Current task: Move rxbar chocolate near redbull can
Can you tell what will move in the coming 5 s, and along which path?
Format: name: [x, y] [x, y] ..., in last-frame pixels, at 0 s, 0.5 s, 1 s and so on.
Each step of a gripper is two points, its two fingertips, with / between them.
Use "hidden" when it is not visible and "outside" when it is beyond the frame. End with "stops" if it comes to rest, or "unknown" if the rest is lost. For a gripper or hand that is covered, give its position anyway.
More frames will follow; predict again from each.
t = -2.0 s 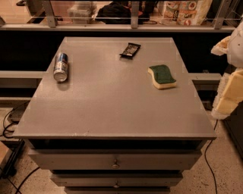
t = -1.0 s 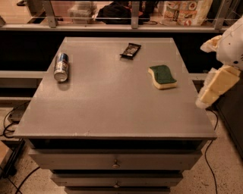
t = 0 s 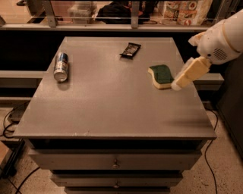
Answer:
robot gripper: [175, 87]/[189, 41] [158, 77]/[174, 37] [142, 67]/[158, 32] [131, 61]/[147, 30] [130, 60]/[146, 30] [126, 60]/[143, 32] [123, 59]/[142, 33] [121, 60]/[140, 38] [120, 61]/[137, 42] [119, 59]/[131, 45] [120, 55]/[126, 48]

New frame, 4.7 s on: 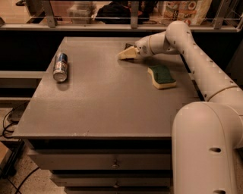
robot gripper: [119, 57]/[128, 46] [121, 54]/[124, 49] stops

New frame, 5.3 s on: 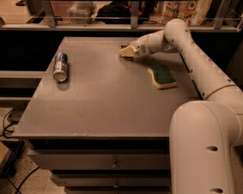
black chocolate RXBAR: [127, 52] [126, 53] [124, 55] [119, 56] [113, 58] [105, 60] [99, 62] [90, 66] [84, 70] [85, 71] [87, 71]
robot gripper: [120, 53]/[122, 50] [116, 58]/[125, 46] [112, 61]/[124, 45] [109, 58]/[112, 52] [102, 56]/[104, 52] [95, 56]/[96, 52] [88, 57]/[90, 53] [79, 62]/[80, 56] [71, 66]/[73, 60] [73, 68]/[75, 58] [75, 72]/[79, 49]

